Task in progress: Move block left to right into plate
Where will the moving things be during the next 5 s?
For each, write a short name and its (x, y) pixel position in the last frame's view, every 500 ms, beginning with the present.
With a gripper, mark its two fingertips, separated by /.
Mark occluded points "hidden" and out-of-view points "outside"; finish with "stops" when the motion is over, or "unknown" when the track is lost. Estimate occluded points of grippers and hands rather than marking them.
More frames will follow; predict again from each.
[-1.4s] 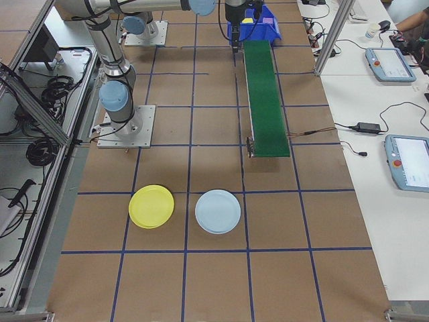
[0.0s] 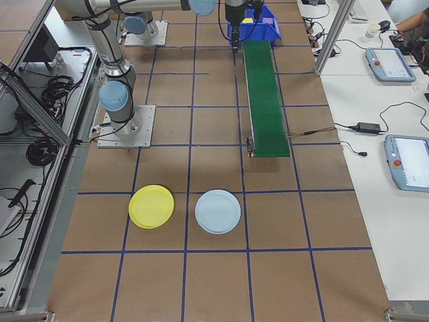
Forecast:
purple block: (267, 23) (267, 23) (267, 23) (267, 23) (267, 23) (267, 23) (267, 23) (267, 23) (267, 20) (266, 15) (265, 9)
right gripper: (257, 19)/(257, 14) (257, 19)/(257, 14) (257, 19)/(257, 14) (257, 19)/(257, 14) (257, 19)/(257, 14) (257, 19)/(257, 14) (263, 21)/(262, 16) (269, 23)/(268, 18) (271, 22)/(270, 17) (269, 18)/(268, 12) (267, 14)/(267, 8)

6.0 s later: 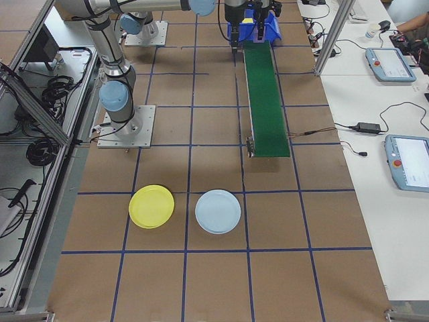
purple block: (259, 36) (257, 41) (257, 46) (258, 50) (260, 54) (260, 58) (261, 62) (261, 65) (262, 70) (263, 75) (264, 79)
left gripper: (235, 54)/(235, 46) (235, 54)/(235, 46) (235, 54)/(235, 46) (235, 54)/(235, 46) (236, 53)/(236, 46) (237, 53)/(237, 46) (237, 53)/(237, 46) (237, 54)/(237, 47) (244, 66)/(245, 58) (251, 78)/(252, 69) (257, 86)/(258, 78)
right gripper: (260, 40)/(260, 32) (259, 45)/(259, 38) (258, 38)/(258, 31) (258, 24)/(258, 18) (258, 18)/(258, 13) (257, 19)/(257, 13) (256, 20)/(256, 14) (255, 21)/(255, 15) outside outside outside

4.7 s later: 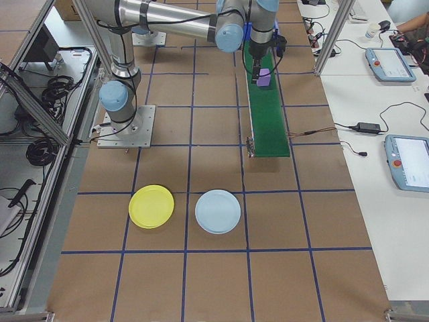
purple block: (263, 77) (264, 81) (264, 85) (265, 90) (265, 95) (266, 100) (267, 109) (263, 124) (248, 154) (233, 183) (222, 205)
yellow block: hidden hidden (257, 11) hidden hidden hidden hidden (259, 55) (259, 59) (260, 63) (260, 68)
left gripper: (254, 83)/(255, 74) (260, 89)/(261, 80) (266, 95)/(266, 85) (268, 98)/(267, 89) (269, 102)/(269, 92) (271, 105)/(270, 96) (269, 114)/(270, 105) (263, 129)/(264, 120) (246, 160)/(249, 150) (230, 190)/(234, 179) (218, 213)/(222, 200)
right gripper: outside outside (256, 17)/(257, 10) (254, 21)/(256, 14) (252, 24)/(254, 18) (251, 28)/(252, 21) outside outside outside outside outside

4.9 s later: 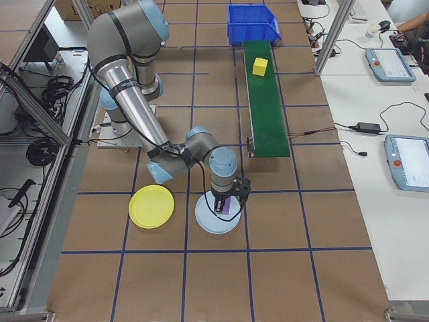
yellow block: (260, 66) (261, 71) (261, 76) (262, 81) (263, 86) (263, 90) (263, 95) (264, 101) (248, 126) (213, 165) (170, 197)
left gripper: (219, 212)/(223, 200) (217, 217)/(222, 201) (237, 178)/(242, 164) (261, 134)/(264, 123) (274, 107)/(276, 97) (269, 107)/(273, 96) (265, 106)/(270, 95) (264, 109)/(267, 99) (247, 132)/(250, 122) (210, 171)/(215, 160) (166, 201)/(174, 191)

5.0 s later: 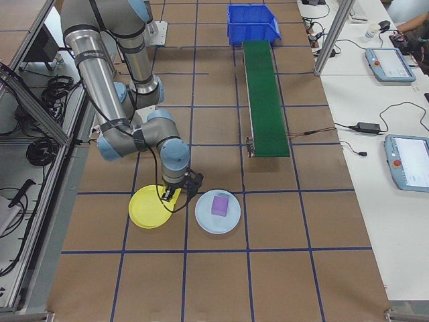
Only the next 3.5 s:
yellow block: (170, 197) (154, 205) (148, 209) stops
left gripper: (166, 201)/(174, 191) (148, 209)/(159, 199) (157, 191)/(167, 181) (184, 157)/(190, 146) (204, 113)/(208, 104) (221, 65)/(223, 57) (232, 41)/(234, 34) (235, 46)/(236, 39)

